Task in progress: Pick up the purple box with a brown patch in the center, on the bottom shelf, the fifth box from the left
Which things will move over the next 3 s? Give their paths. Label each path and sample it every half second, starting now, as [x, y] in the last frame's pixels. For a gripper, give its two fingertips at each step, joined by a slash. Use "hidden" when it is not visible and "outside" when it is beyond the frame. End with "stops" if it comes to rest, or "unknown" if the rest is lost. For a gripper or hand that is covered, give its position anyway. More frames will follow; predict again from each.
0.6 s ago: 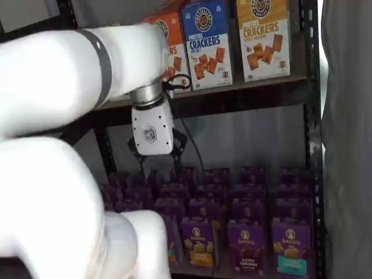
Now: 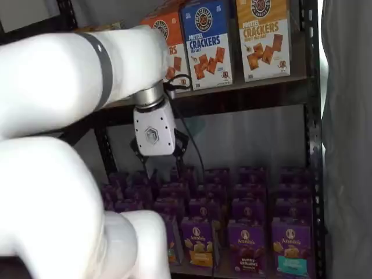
gripper: [152, 173]/[180, 172] [162, 182]/[189, 180] [175, 190]/[201, 189] [190, 200]/[215, 199] [198, 213]/[223, 213] [204, 217]/[227, 217] [208, 221]/[231, 221]

